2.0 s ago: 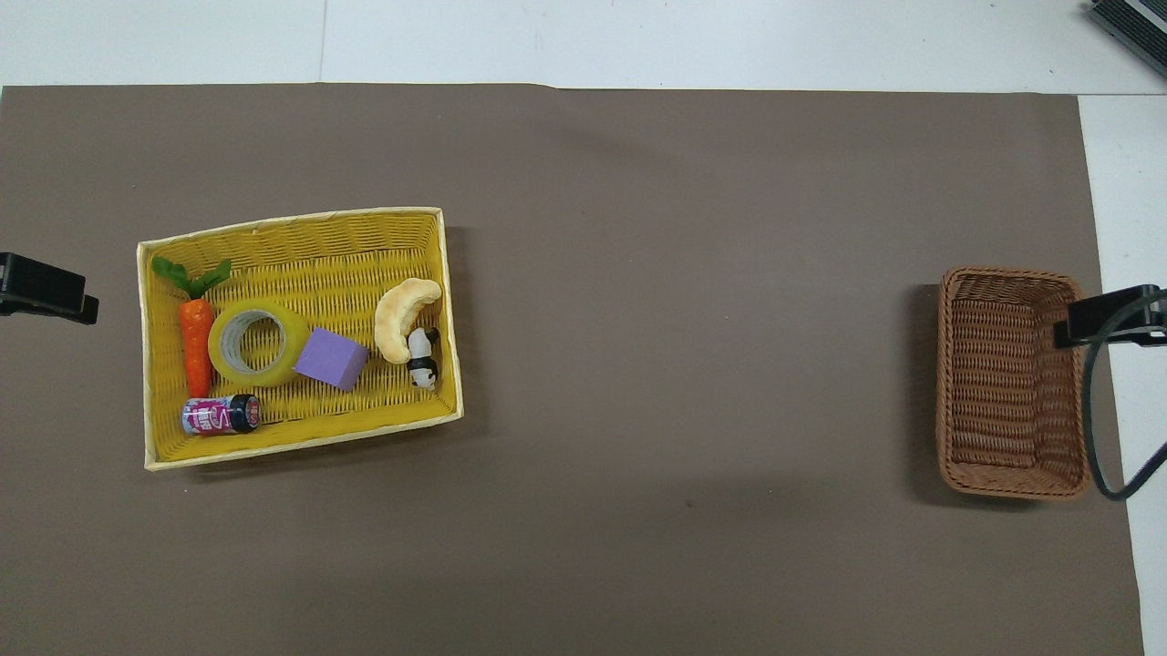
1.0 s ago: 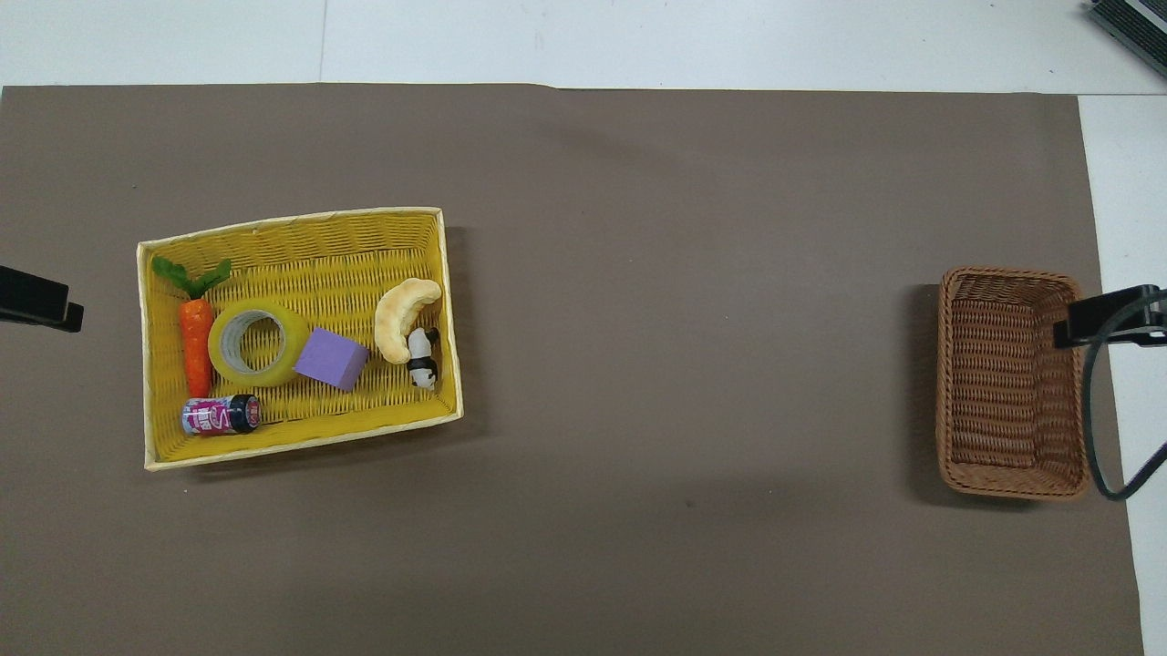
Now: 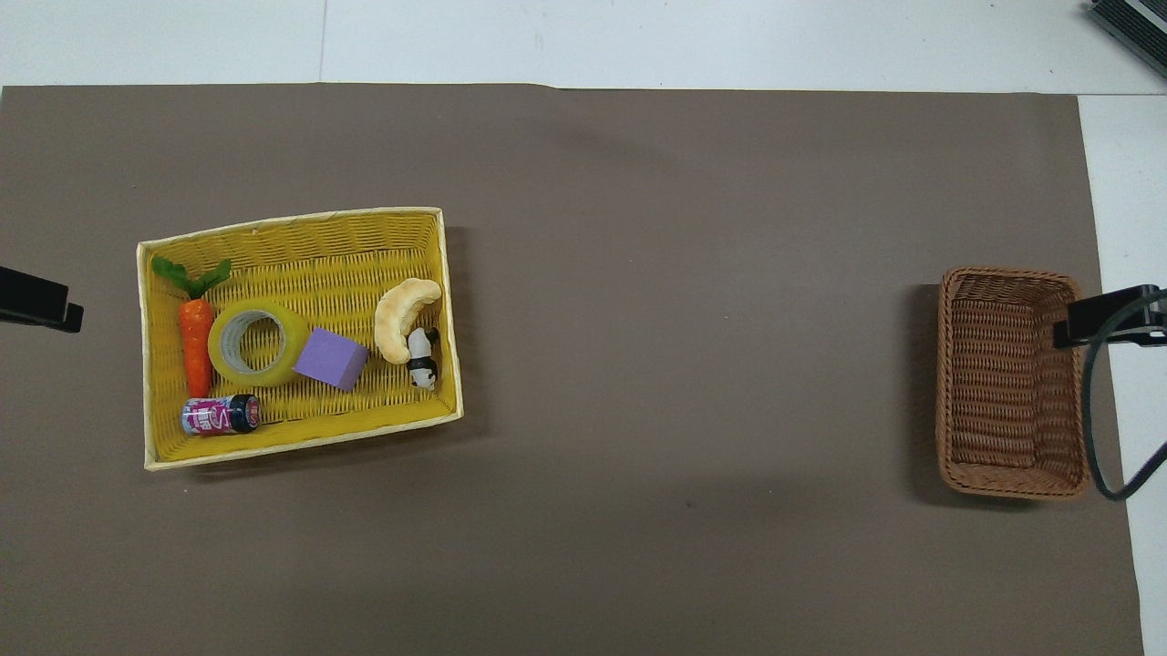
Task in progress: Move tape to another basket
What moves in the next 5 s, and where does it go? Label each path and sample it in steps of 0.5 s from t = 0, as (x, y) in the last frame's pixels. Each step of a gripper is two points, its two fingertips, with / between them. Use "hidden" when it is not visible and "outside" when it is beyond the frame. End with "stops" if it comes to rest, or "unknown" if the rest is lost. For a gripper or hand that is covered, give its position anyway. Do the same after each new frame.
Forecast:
yellow tape roll: (257, 343) (257, 343) (257, 343) (257, 343) (257, 343) (257, 343) (257, 343) (257, 343) (251, 335) (238, 317) (219, 299)
robot's left gripper: (70, 323)/outside (71, 330)/outside (81, 330)/outside (119, 320)/(20, 321) (161, 315)/(73, 315) (197, 311)/(121, 309) (235, 326)/(166, 325) (234, 333)/(199, 334) (217, 331)/(202, 332) (195, 307)/(179, 308) (164, 284)/(146, 285)

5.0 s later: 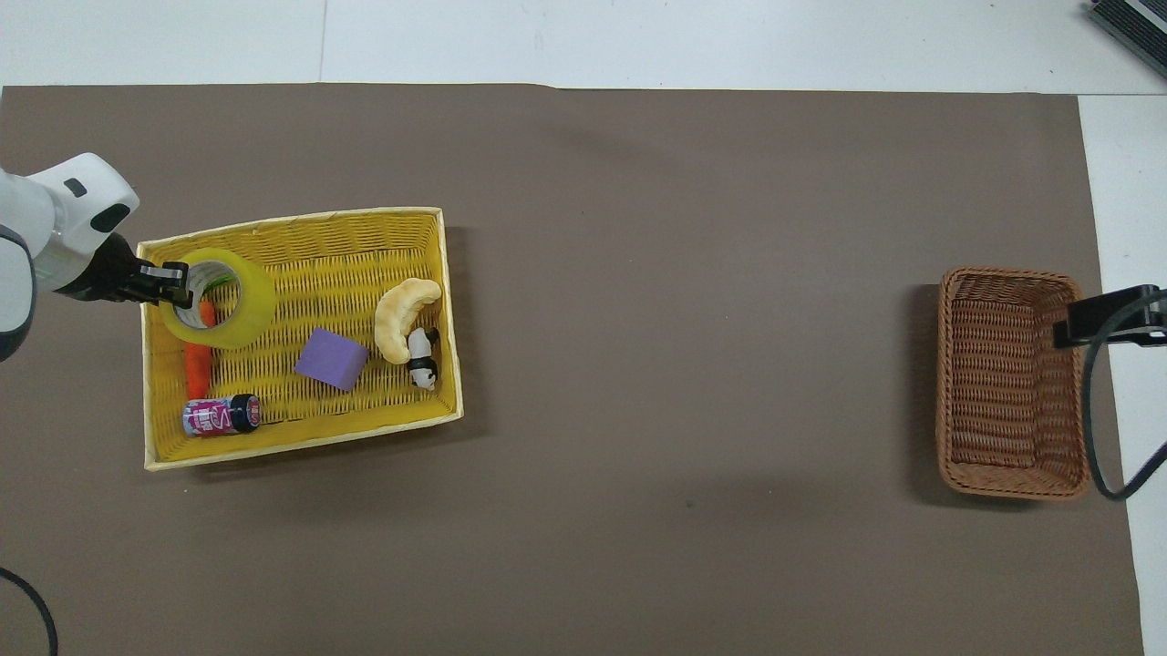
yellow tape roll: (219, 299) (201, 281) (392, 300) (547, 337) (665, 380) (718, 393) (756, 405) (783, 398) (788, 397) (799, 398) (836, 385)
robot's left gripper: (163, 283)/(145, 285) (218, 292)/(199, 295) (357, 303)/(339, 305) (511, 329)/(493, 332) (631, 389)/(614, 392) (694, 394)/(677, 398) (721, 408)/(703, 411) (751, 400)/(733, 404) (758, 401)/(737, 405) (766, 392)/(684, 412) (585, 314)/(513, 354)
robot's right gripper: outside/(1065, 335) outside/(1065, 335) (1113, 318)/(1016, 320) (895, 323)/(824, 312) (805, 342)/(750, 311) (815, 377)/(766, 359) (831, 404)/(784, 389) (826, 410)/(785, 399) (806, 410)/(792, 406) (806, 409)/(805, 408) (895, 379)/(895, 379)

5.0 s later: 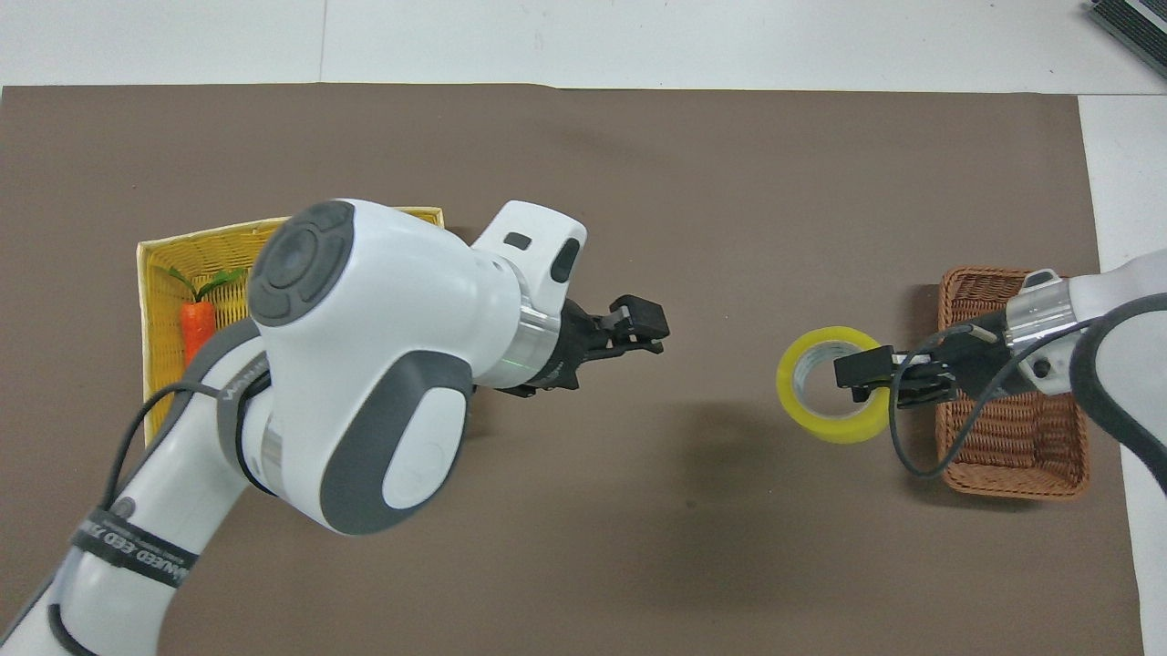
yellow tape roll: (837, 384) (990, 328) (1006, 323) (1005, 341) (1007, 357) (1012, 356) (1019, 361) stops
robot's left gripper: (580, 313)/(509, 353) (400, 271)/(327, 297) (207, 277)/(121, 282) (121, 296)/(18, 291) (109, 293)/(5, 289) stops
robot's right gripper: (899, 378)/(899, 378) (995, 336)/(995, 336) (1012, 340)/(1012, 340) (1009, 354)/(1009, 354) (1021, 369)/(1001, 359) (1063, 350)/(1018, 331) (1094, 298)/(1033, 294) (1077, 279)/(1002, 276) (1097, 323)/(1003, 312) (1142, 363)/(1034, 349) (1090, 360)/(987, 344)

